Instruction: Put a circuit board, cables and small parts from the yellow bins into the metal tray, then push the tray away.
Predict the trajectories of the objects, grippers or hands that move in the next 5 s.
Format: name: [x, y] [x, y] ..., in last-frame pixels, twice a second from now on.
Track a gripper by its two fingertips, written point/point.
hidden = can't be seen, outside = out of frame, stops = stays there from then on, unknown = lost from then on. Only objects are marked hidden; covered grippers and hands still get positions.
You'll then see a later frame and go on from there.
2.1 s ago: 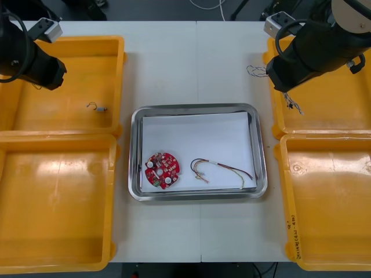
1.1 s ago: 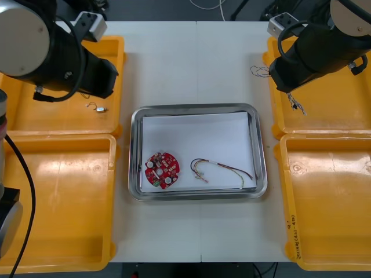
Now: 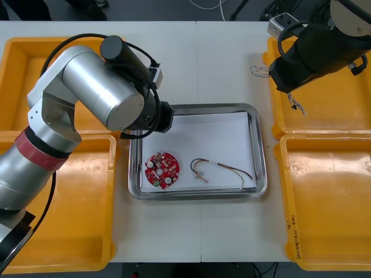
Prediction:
twisted black and white cable: [279, 86] [279, 86] [279, 86] [279, 86] [278, 87] [274, 89] [251, 107] [232, 120] [218, 128] [213, 129] [216, 131]
robot's left gripper: [160, 121]/[157, 121] [165, 132]/[161, 131] [163, 135]/[160, 135] [171, 135]/[154, 133] [170, 135]/[154, 132] [157, 119]/[138, 119] [130, 99]/[110, 101] [95, 88]/[74, 92] [85, 83]/[65, 89] [86, 85]/[67, 90] [90, 89]/[72, 94]
robot's right gripper: [280, 84]/[280, 84] [280, 84]/[280, 84] [280, 84]/[280, 84] [280, 84]/[280, 84] [279, 85]/[279, 85] [276, 87]/[276, 86] [251, 102]/[252, 102] [228, 124]/[229, 124] [218, 125]/[218, 124] [208, 127]/[208, 126] [216, 130]/[216, 130]

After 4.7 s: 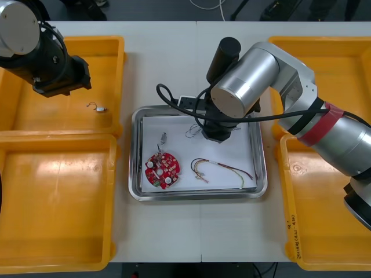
small silver motor with wires: [99, 108] [99, 108] [99, 108] [99, 108] [99, 109] [98, 111] [96, 111] [87, 108] [83, 107] [78, 106] [75, 105]
twisted black and white cable: [213, 129] [218, 133] [217, 137] stops
robot's left gripper: [88, 87]/[70, 92] [91, 90]/[74, 95] [97, 96]/[79, 100] [98, 100]/[81, 104] [103, 103]/[86, 107] [98, 106]/[97, 106] [99, 106]/[98, 106] [82, 100]/[82, 100] [74, 98]/[73, 98] [76, 95]/[59, 97] [71, 99]/[53, 101]
robot's right gripper: [211, 127]/[211, 126] [215, 133]/[216, 128] [215, 139]/[218, 123] [216, 137]/[220, 121] [233, 132]/[238, 116] [242, 118]/[252, 103] [251, 101]/[268, 90] [287, 107]/[308, 103] [328, 118]/[351, 116] [360, 131]/outside [370, 146]/outside

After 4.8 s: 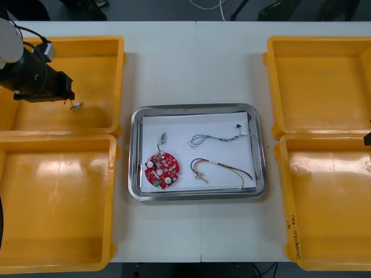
small silver motor with wires: [75, 105] [75, 105] [75, 105] hidden hidden [77, 105] [77, 105] [74, 101] [83, 95] [100, 93] [135, 104]
robot's left gripper: [72, 97]/[55, 99] [72, 100]/[54, 101] [80, 98]/[63, 98] [82, 103]/[65, 103] [83, 106]/[66, 106] [84, 105]/[71, 105] [80, 105]/[76, 105] [76, 101]/[72, 101] [74, 90]/[71, 90] [106, 87]/[102, 87] [139, 104]/[135, 104]
robot's right gripper: [366, 143]/outside [370, 140]/outside [365, 129]/outside [363, 133]/outside stops

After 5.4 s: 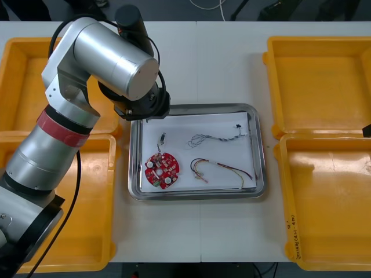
small silver motor with wires: [151, 116] hidden hidden hidden hidden [157, 137] stops
robot's left gripper: [152, 113]/[149, 114] [161, 126]/[157, 125] [163, 133]/[160, 132] [171, 132]/[154, 132] [170, 132]/[153, 131] [162, 126]/[144, 126] [140, 111]/[120, 112] [115, 94]/[94, 97] [84, 82]/[63, 86] [59, 93]/[37, 94] [49, 120]/[28, 121]
robot's right gripper: [364, 134]/outside [364, 134]/outside [364, 134]/outside [364, 134]/outside [364, 134]/outside [363, 135]/outside [357, 137]/outside [360, 139]/outside [361, 139]/outside [362, 138]/outside [330, 126]/[351, 123]

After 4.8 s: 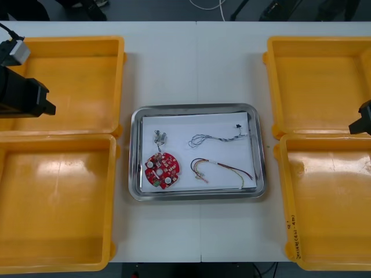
small silver motor with wires: [162, 141] [162, 141] [162, 141] [162, 141] [162, 141] [162, 141] [162, 141] [162, 141] [164, 137] [165, 131] [164, 126]
small silver motor with wires: [157, 137] [157, 137] [157, 137] [157, 137] [157, 137] [157, 137] [157, 137] [157, 137] [159, 134] [160, 128] [160, 122]
twisted black and white cable: [217, 137] [217, 137] hidden hidden hidden [217, 137] [217, 137] [217, 137] [219, 136] [219, 132] [218, 127]
round red circuit board: [162, 170] [162, 170] [162, 170] [162, 170] [162, 170] [162, 170] [162, 170] [162, 170] [163, 166] [163, 161] [162, 154]
multicoloured wire harness: [220, 171] [220, 171] [220, 171] [220, 171] [220, 171] [220, 171] [220, 171] [220, 171] [220, 169] [220, 165] [218, 160]
paper-lined metal tray: [198, 152] [198, 152] [198, 152] [198, 152] [198, 152] [198, 152] [198, 152] [198, 152] [198, 149] [198, 145] [197, 139]
robot's left gripper: [54, 112]/[32, 113] [39, 132]/[17, 133] [23, 138]/outside [20, 142]/outside stops
robot's right gripper: [350, 131]/outside [298, 123]/[317, 116] [242, 138]/[257, 126] [205, 166]/[217, 150] [201, 192]/[207, 172] [202, 199]/[204, 179] [197, 206]/[199, 186] [199, 206]/[199, 186] [198, 195]/[198, 191] [196, 190]/[197, 185] [194, 184]/[194, 179]

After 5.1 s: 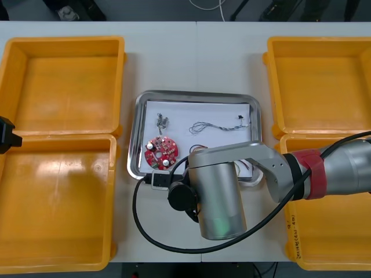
small silver motor with wires: [163, 125] [166, 107] [167, 91] [167, 79] [167, 69] [171, 59] [172, 52] [170, 51] stops
small silver motor with wires: [159, 121] [162, 103] [162, 88] [162, 75] [162, 65] [166, 54] [168, 48] [166, 46] stops
twisted black and white cable: [218, 126] [219, 109] [218, 93] [217, 81] [216, 70] [219, 60] [220, 56] [218, 54] [217, 52] stops
round red circuit board: [161, 153] [163, 134] [165, 117] [164, 103] [164, 92] [169, 81] [169, 74] [167, 72] stops
multicoloured wire harness: [218, 159] [219, 139] [219, 120] [217, 108] [217, 95] hidden hidden hidden hidden hidden [216, 73]
paper-lined metal tray: [197, 138] [198, 119] [197, 101] [196, 89] [196, 78] [200, 67] [200, 61] [198, 59] stops
robot's right gripper: [194, 182]/[194, 177] [195, 161]/[195, 156] [198, 142]/[198, 138] [192, 127]/[192, 123] [194, 116]/[194, 112] [199, 104]/[199, 100] [198, 98]/[198, 94] [195, 96]/[195, 92] [195, 93]/[196, 89] [194, 100]/[196, 83] [198, 103]/[201, 87]

